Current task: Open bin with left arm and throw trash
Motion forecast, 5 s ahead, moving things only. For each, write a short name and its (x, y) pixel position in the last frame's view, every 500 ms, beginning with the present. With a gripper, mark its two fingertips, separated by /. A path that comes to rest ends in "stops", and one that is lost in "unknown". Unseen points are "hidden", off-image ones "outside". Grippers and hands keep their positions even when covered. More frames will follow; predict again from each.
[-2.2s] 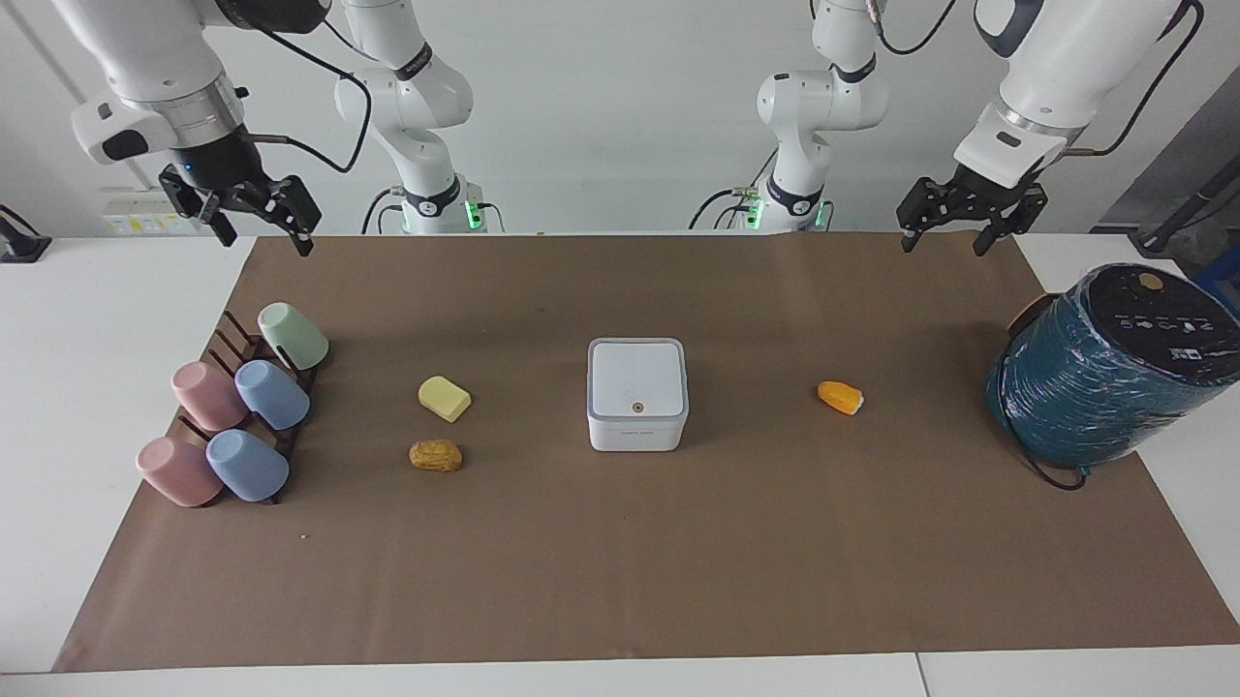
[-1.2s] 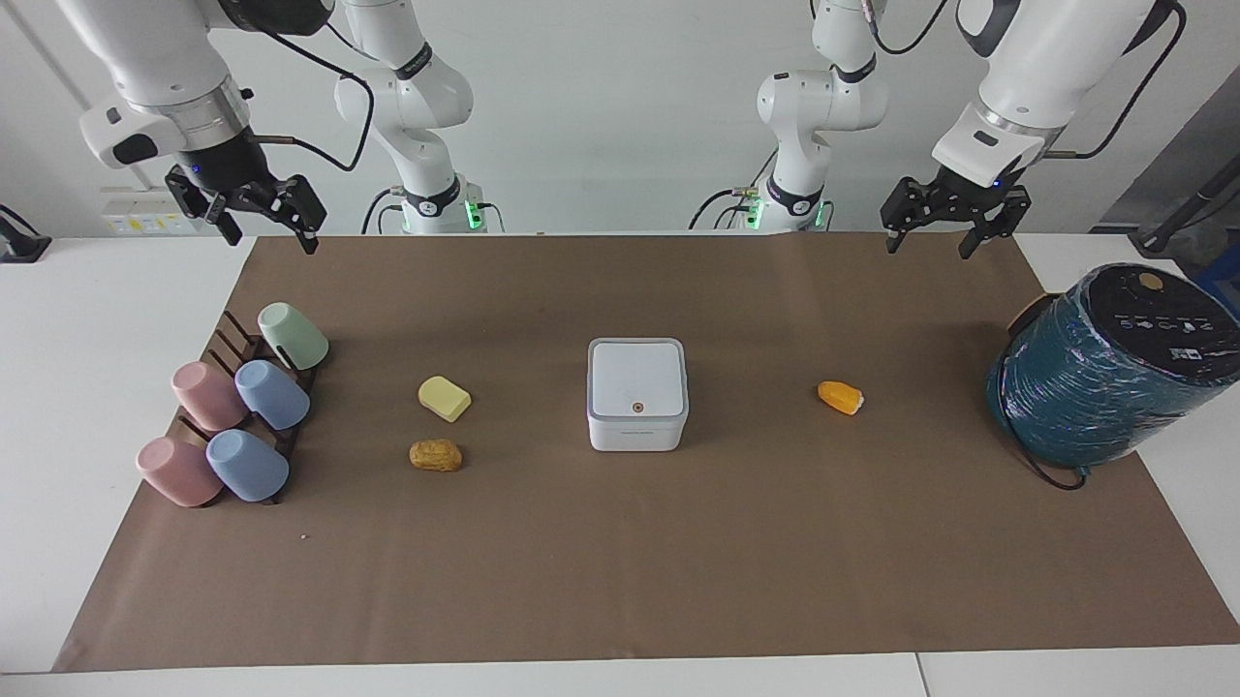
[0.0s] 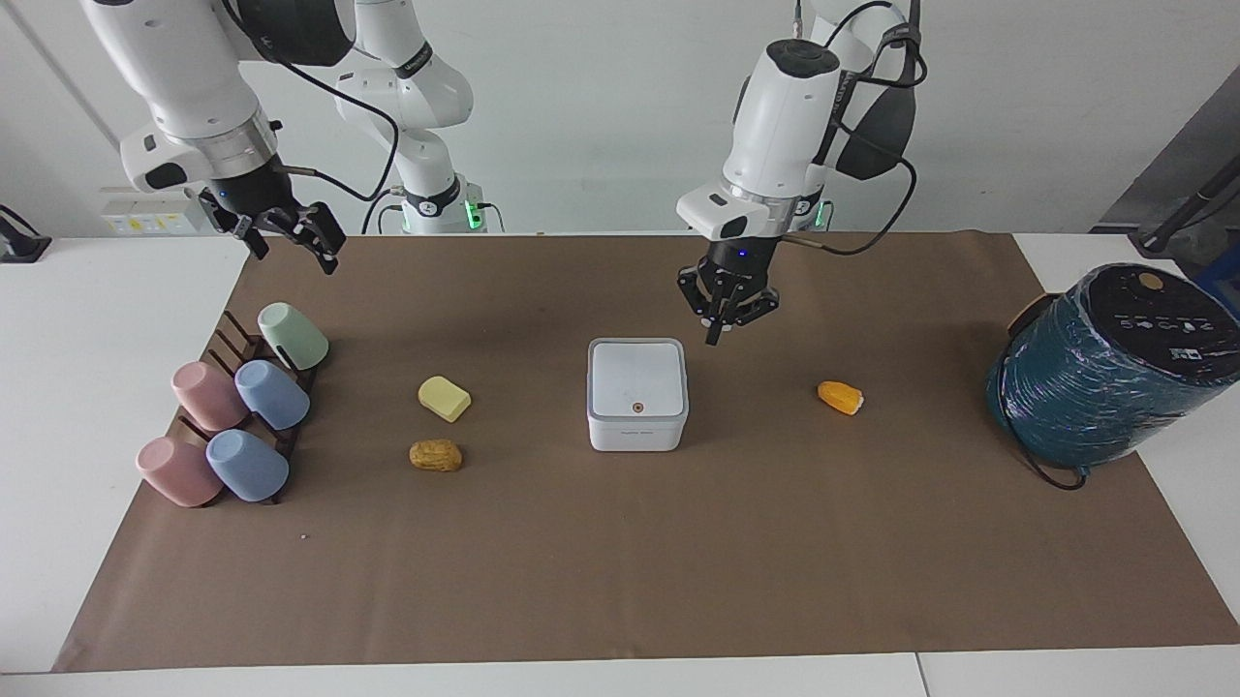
white bin lid: (635, 378) (635, 378) (635, 378) (635, 378) (637, 354) (637, 333) stops
pale yellow food chunk: (444, 397) (444, 397) (444, 397) (444, 397) (444, 397) (444, 397) (445, 394) (461, 372) (537, 353) (607, 364) (631, 379)
left gripper: (262, 257)/(331, 271) (333, 323)/(395, 339) (387, 383)/(444, 398) (398, 393)/(451, 408) (408, 393)/(456, 409) (421, 394)/(456, 407) (431, 390)/(447, 400) (447, 368)/(463, 377) (524, 347)/(540, 356) (596, 358)/(612, 365) (621, 375)/(638, 378)
right gripper: (709, 343)/(715, 343) (653, 379)/(659, 379) (641, 410)/(647, 410) (636, 413)/(642, 413) (673, 358)/(679, 358) (723, 310)/(735, 311) (785, 311)/(823, 316) (828, 322)/(897, 327) (855, 348)/(916, 340) (852, 373)/(903, 354) (850, 391)/(894, 366)

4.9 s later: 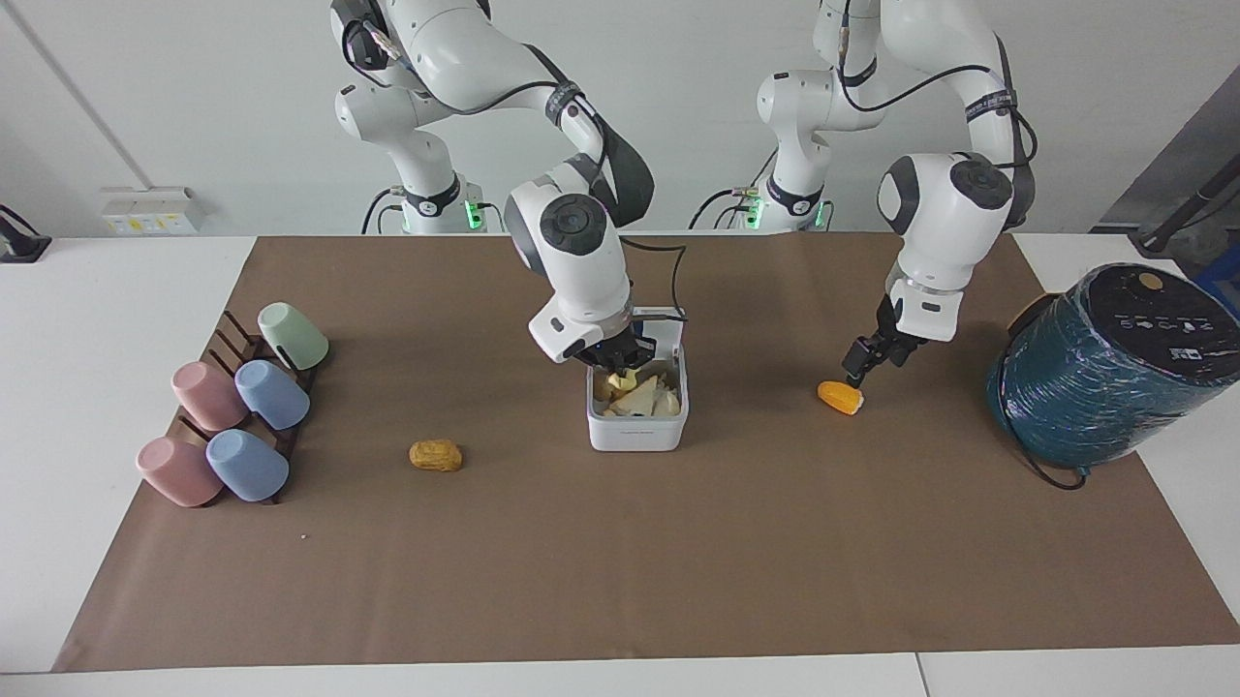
orange food piece: (839, 397) (839, 397) (839, 397) (841, 397) (839, 394) (800, 390) (720, 388) (667, 389) (656, 399) stops
golden brown bread piece: (436, 455) (436, 455) (436, 455) (436, 455) (436, 455) (436, 455) (436, 455) (436, 455) (438, 455) (467, 429) (534, 378)
left gripper: (612, 370)/(630, 376) (630, 384)/(651, 382) (619, 376)/(661, 374) (582, 363)/(650, 368) (500, 392)/(571, 396) (424, 437)/(487, 425) (406, 464)/(447, 423) (413, 470)/(445, 425) (426, 469)/(444, 436) (453, 440)/(476, 414) (517, 381)/(550, 366)
right gripper: (851, 389)/(897, 364) (842, 400)/(877, 378) (832, 410)/(858, 390) (834, 410)/(854, 390) (831, 405)/(849, 387) (789, 397)/(813, 382) (706, 387)/(736, 378) (651, 384)/(686, 381) (638, 374)/(696, 373) (701, 349)/(767, 350) (800, 312)/(868, 316)

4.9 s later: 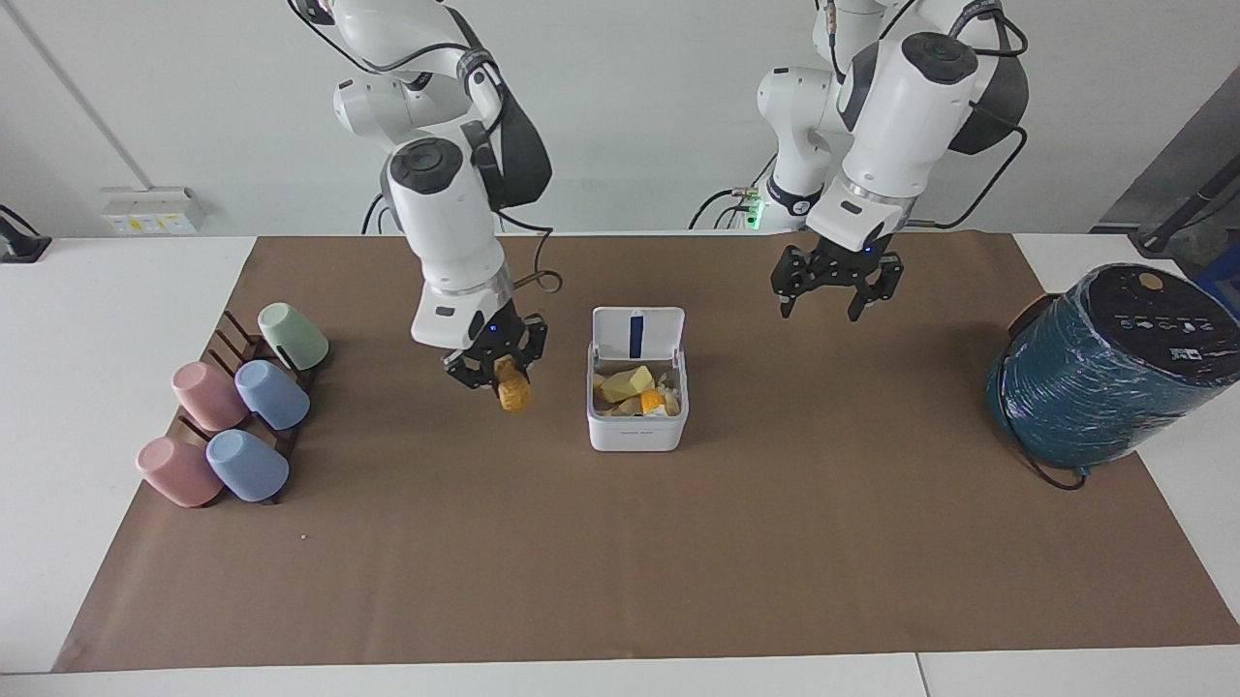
golden brown bread piece: (510, 385) (608, 356) (624, 368) (634, 365) (632, 375) (616, 368) stops
left gripper: (492, 389)/(525, 374) (591, 356)/(625, 345) (606, 368)/(639, 356) (615, 368)/(648, 351) (612, 375)/(643, 356) (593, 380)/(649, 359) (569, 376)/(638, 352) (476, 378)/(553, 359) (326, 345)/(407, 336) (217, 285)/(291, 290) (219, 227)/(292, 233)
right gripper: (785, 316)/(852, 319) (846, 300)/(916, 306) (924, 271)/(999, 277) (931, 263)/(1006, 268) stops

